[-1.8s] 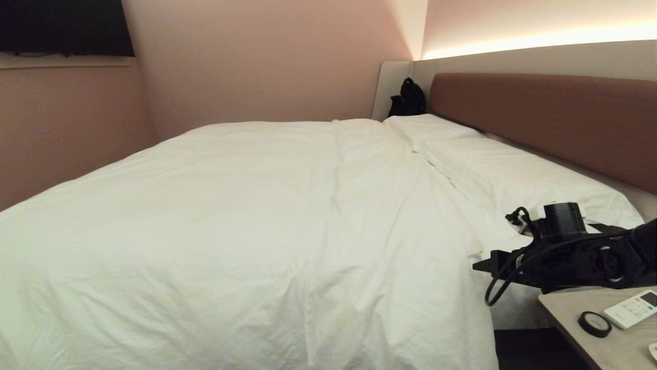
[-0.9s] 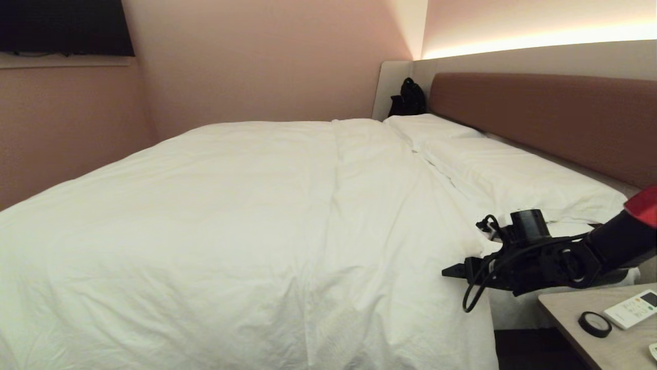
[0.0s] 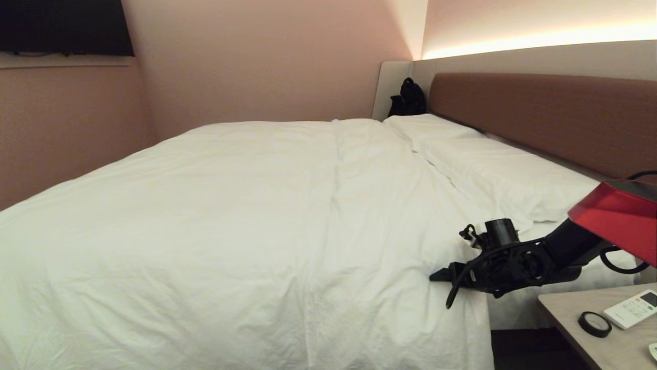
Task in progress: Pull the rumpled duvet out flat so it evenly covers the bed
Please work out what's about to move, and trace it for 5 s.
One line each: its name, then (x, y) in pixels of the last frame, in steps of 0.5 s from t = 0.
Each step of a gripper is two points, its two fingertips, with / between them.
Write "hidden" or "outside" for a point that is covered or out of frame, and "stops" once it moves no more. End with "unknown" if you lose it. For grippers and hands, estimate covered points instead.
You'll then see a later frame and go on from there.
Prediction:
white duvet: (262, 253) (262, 253) (262, 253) (263, 253) (267, 254) (271, 254) stops
robot's right gripper: (436, 280)/(472, 286) (436, 282)/(471, 288) (445, 283)/(461, 286) (458, 286)/(459, 286) (477, 294)/(478, 294) (506, 296)/(507, 296) (522, 295)/(522, 295) (531, 297)/(531, 297) (530, 311)/(530, 311) (528, 315)/(529, 315) (549, 276)/(549, 276)

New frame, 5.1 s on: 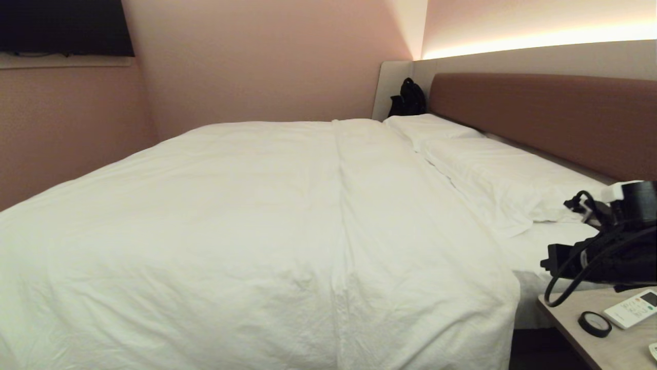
robot's right gripper: (555, 269)/(555, 269) (618, 233)/(618, 233) outside outside stops

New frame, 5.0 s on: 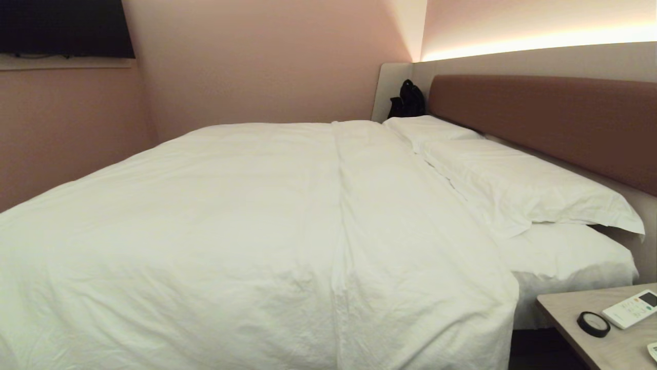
white duvet: (274, 255) (274, 255) (274, 255) (274, 255) (274, 255) (274, 255) (274, 255) (274, 255) (278, 255) (291, 256) (309, 256)

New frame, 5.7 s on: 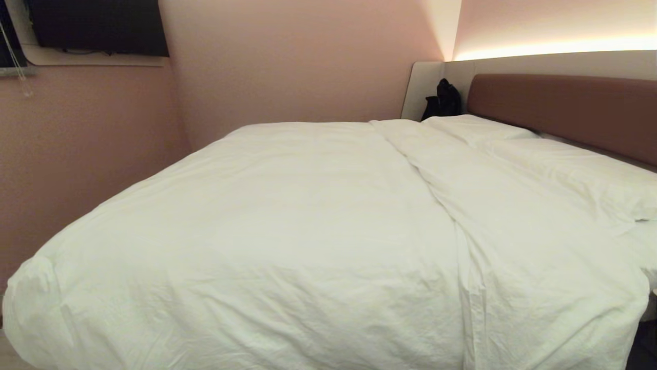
white duvet: (337, 256) (361, 255) (381, 254) (402, 252) (422, 251) (440, 249) (457, 248) (474, 246) (488, 245) (495, 245) (496, 244)

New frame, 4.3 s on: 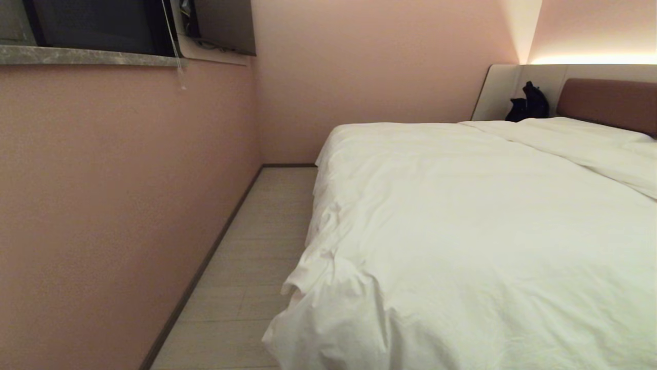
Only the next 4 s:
white duvet: (495, 245) (496, 245) (495, 242) (492, 232) (490, 222) stops

